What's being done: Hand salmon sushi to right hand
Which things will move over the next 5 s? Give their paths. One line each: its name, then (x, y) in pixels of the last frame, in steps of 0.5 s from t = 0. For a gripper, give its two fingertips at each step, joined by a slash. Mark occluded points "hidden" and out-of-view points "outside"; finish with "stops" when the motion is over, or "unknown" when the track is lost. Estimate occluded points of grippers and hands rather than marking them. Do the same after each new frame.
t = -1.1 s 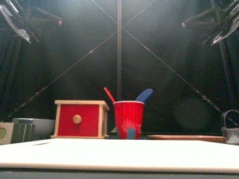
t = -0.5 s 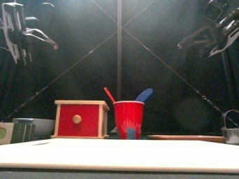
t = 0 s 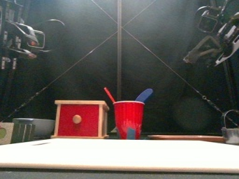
left gripper: (34, 44)/(34, 56) (12, 66)/(2, 87) (5, 87)/(0, 104) outside outside (9, 29)/(0, 53) (9, 45)/(1, 54) (15, 83)/(1, 89) (2, 110)/(0, 111) (0, 136)/(0, 135) (10, 124)/(0, 123)
right gripper: (184, 59)/(186, 61) (185, 63)/(186, 65) (185, 70)/(187, 72) (181, 65)/(183, 66) (179, 61)/(181, 63) (179, 60)/(181, 61) (180, 60)/(181, 62) (179, 60)/(180, 62) (181, 67)/(183, 68) (187, 73)/(190, 74) (185, 75)/(188, 76)

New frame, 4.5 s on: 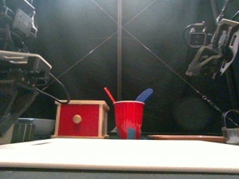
salmon sushi toy: hidden hidden hidden (23, 98) (61, 98) (96, 95) (124, 88) (147, 86) (153, 80) (156, 78) (157, 76)
left gripper: (0, 136)/(0, 135) (10, 124)/(0, 123) (20, 112)/(0, 111) (41, 102)/(17, 103) (78, 96)/(57, 99) (111, 88)/(93, 95) (138, 78)/(121, 89) (156, 78)/(143, 88) (161, 73)/(149, 83) (163, 71)/(152, 80) (164, 69)/(153, 79)
right gripper: (187, 73)/(190, 74) (185, 75)/(188, 76) (183, 77)/(185, 78) (182, 81)/(185, 82) (184, 87)/(186, 88) (182, 85)/(184, 87) (176, 74)/(178, 75) (162, 65)/(163, 67) (152, 60)/(159, 83) (147, 64)/(156, 85) (145, 66)/(153, 86)

